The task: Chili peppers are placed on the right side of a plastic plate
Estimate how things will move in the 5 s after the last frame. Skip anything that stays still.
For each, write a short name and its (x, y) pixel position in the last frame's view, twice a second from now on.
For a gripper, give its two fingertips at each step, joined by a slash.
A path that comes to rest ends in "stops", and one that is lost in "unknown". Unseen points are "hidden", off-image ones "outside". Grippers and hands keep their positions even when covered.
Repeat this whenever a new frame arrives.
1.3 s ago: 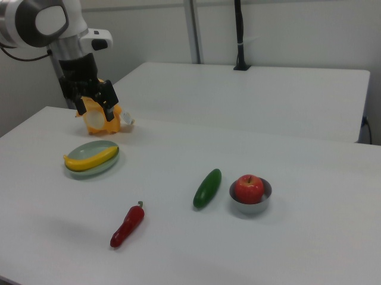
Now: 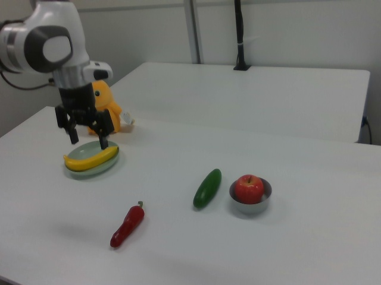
red chili pepper: (128, 226) (128, 226) (128, 226) (129, 221) (131, 213) (132, 199) (129, 174) (126, 151) (129, 163) (130, 167) (129, 166)
gripper: (105, 148)/(78, 144) (119, 186)/(92, 180) (135, 215)/(109, 210) (143, 227)/(118, 223) (138, 229)/(128, 228) (140, 195)/(129, 193) (132, 149)/(122, 147) (132, 154)/(124, 151) (136, 171)/(129, 168) (135, 172)/(121, 167) (137, 158)/(119, 151)

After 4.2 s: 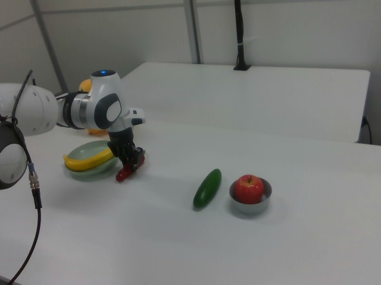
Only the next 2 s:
gripper: (135, 171)/(128, 168) (137, 169)/(118, 163) (139, 149)/(120, 142) (114, 123)/(94, 116) (94, 123)/(75, 115)

